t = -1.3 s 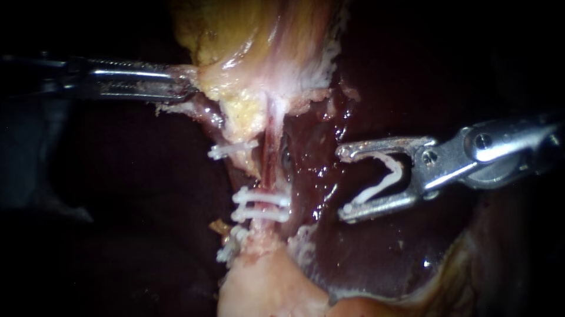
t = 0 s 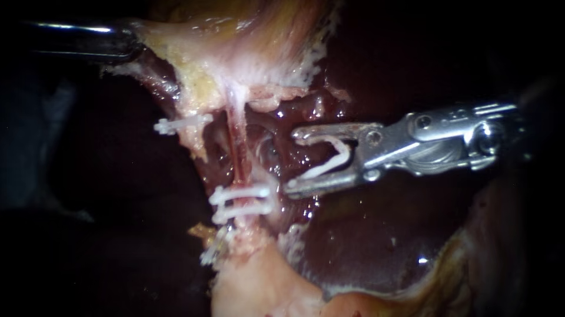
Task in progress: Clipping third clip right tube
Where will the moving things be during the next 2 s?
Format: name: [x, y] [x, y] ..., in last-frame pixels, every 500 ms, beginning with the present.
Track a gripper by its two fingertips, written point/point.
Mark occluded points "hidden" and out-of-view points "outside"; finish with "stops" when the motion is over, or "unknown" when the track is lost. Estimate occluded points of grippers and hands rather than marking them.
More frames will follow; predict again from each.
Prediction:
white surgical clip: [321, 161] [274, 156] [237, 149] [238, 141] [237, 139]
right gripper: [293, 135]/[286, 188] [246, 134]/[237, 181] [204, 130]/[198, 173] [189, 120]/[197, 164] [187, 126]/[194, 160]

